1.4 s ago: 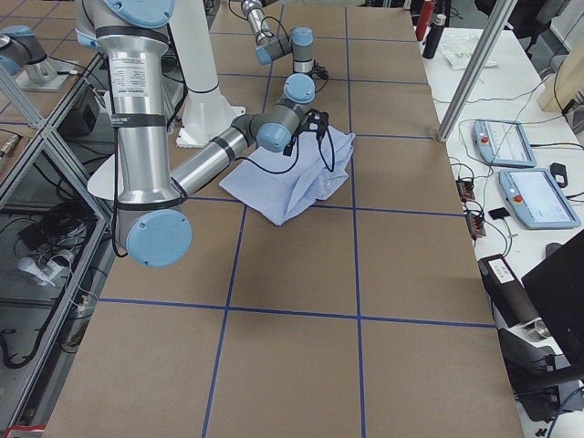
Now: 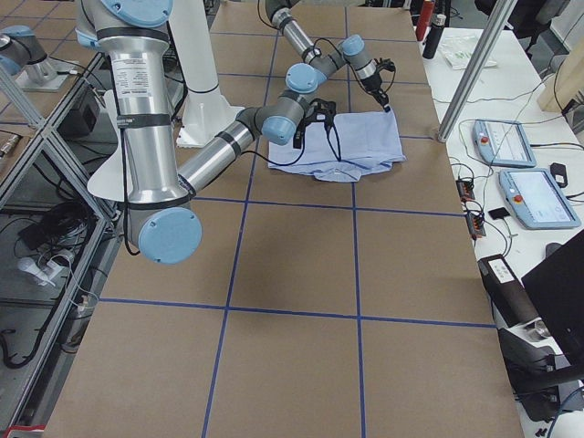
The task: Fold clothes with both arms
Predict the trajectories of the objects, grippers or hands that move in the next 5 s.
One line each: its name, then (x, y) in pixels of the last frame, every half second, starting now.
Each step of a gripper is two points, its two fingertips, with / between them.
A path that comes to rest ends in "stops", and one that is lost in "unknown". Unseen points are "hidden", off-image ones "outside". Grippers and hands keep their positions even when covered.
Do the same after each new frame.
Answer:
robot's left gripper: (387, 111)/(387, 111) (393, 108)/(394, 108) (391, 101)/(397, 104) (373, 91)/(378, 95) (367, 85)/(371, 89) (366, 85)/(370, 89) (366, 84)/(370, 88) (365, 85)/(370, 88) (364, 84)/(369, 87) (363, 78)/(368, 81) (364, 78)/(368, 81)
robot's right gripper: (303, 123)/(299, 146) (306, 120)/(303, 143) (318, 117)/(315, 139) (322, 122)/(322, 141) (320, 135)/(326, 150) (321, 148)/(329, 160) (321, 156)/(330, 168) (328, 171)/(338, 183) (327, 178)/(337, 191) (346, 149)/(357, 162) (358, 157)/(369, 169)

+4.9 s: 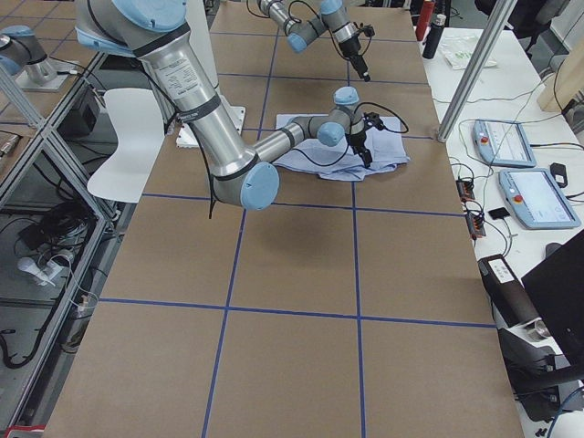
robot's left gripper: (364, 78)/(368, 81) (364, 78)/(369, 81) (364, 78)/(369, 81) (364, 78)/(369, 81) (360, 78)/(364, 81) (324, 84)/(330, 86) (292, 104)/(299, 107) (283, 112)/(290, 116) (282, 115)/(289, 120) stops
robot's right gripper: (356, 154)/(367, 167) (361, 162)/(372, 174) (365, 166)/(376, 178) (370, 173)/(381, 185) (367, 166)/(379, 180) (347, 158)/(355, 176) (334, 146)/(335, 167) (327, 141)/(327, 162) stops

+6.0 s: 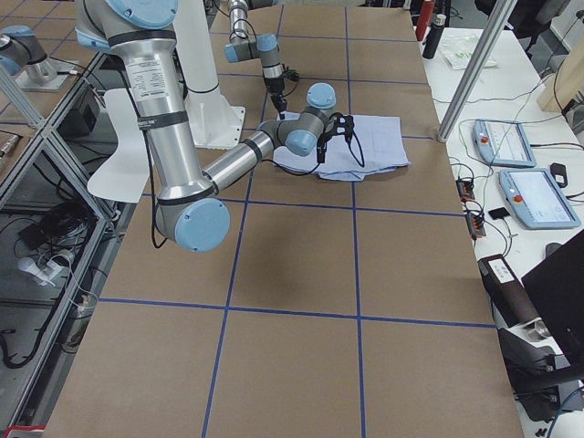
robot's right gripper: (321, 139)/(319, 161) (307, 134)/(300, 154) (292, 135)/(283, 152) (283, 137)/(273, 152) (282, 144)/(270, 157) (282, 147)/(270, 159) (283, 148)/(270, 160) (283, 148)/(271, 160) (283, 149)/(271, 161) (282, 153)/(274, 160) (280, 153)/(274, 158)

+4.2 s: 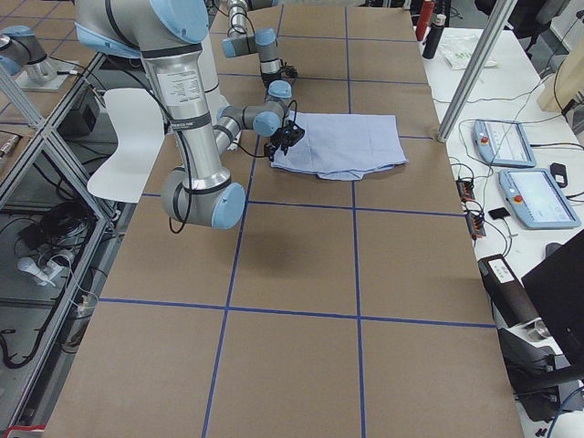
light blue shirt: (338, 144) (338, 144) (338, 144) (338, 144) (338, 144) (337, 144) (336, 145) (336, 145) (336, 145) (329, 143) (322, 141)
robot's right gripper: (283, 150)/(271, 161) (281, 153)/(274, 159) (281, 152)/(273, 159) (283, 151)/(269, 161) (278, 152)/(264, 162) (276, 152)/(263, 162) (274, 155)/(266, 161) (274, 156)/(268, 161) (273, 157)/(273, 157) (273, 156)/(273, 156) (266, 150)/(266, 151)

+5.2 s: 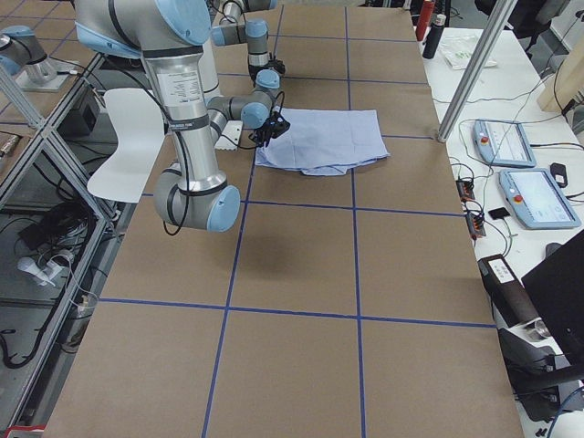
light blue shirt: (320, 141) (299, 135) (281, 131) (275, 130) (282, 131) (290, 132) (298, 132) (306, 130) (310, 130) (313, 130) (317, 130)
robot's left gripper: (264, 110)/(264, 110) (247, 102)/(247, 102) (230, 89)/(231, 90) (227, 85)/(227, 86) (250, 83)/(250, 83) (283, 83)/(283, 84) (305, 88)/(305, 88) (313, 95)/(314, 95) (327, 98)/(327, 98) (331, 103)/(331, 103) (339, 97)/(340, 98)
robot's right gripper: (262, 148)/(262, 148) (243, 135)/(243, 135) (221, 124)/(221, 124) (225, 122)/(225, 123) (252, 118)/(252, 118) (279, 111)/(279, 111) (311, 119)/(311, 119) (326, 120)/(325, 120) (333, 126)/(333, 126) (336, 130)/(336, 130) (343, 125)/(336, 132)

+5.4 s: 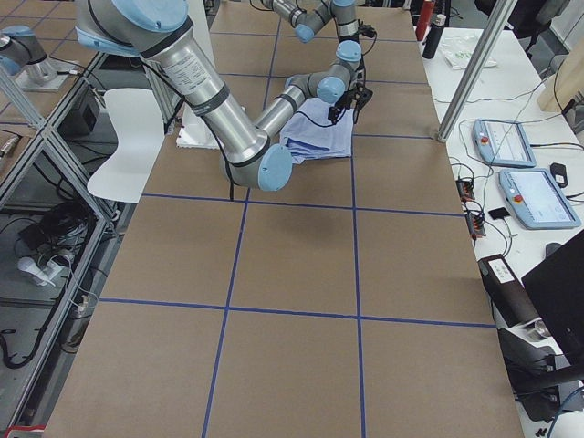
robot's left gripper: (351, 76)/(358, 80) (350, 64)/(359, 70) (350, 64)/(358, 70) (350, 64)/(358, 70) (350, 64)/(358, 70) (350, 64)/(358, 70) (350, 64)/(358, 70) (348, 57)/(354, 63) (352, 35)/(352, 42) outside/(366, 10) outside
robot's right gripper: (347, 111)/(334, 125) (320, 114)/(309, 128) (299, 116)/(288, 128) (290, 129)/(279, 141) (299, 139)/(288, 150) (301, 138)/(291, 150) (305, 134)/(294, 147) (320, 130)/(310, 145) (344, 144)/(341, 161) (362, 172)/(365, 191) (369, 229)/(379, 255)

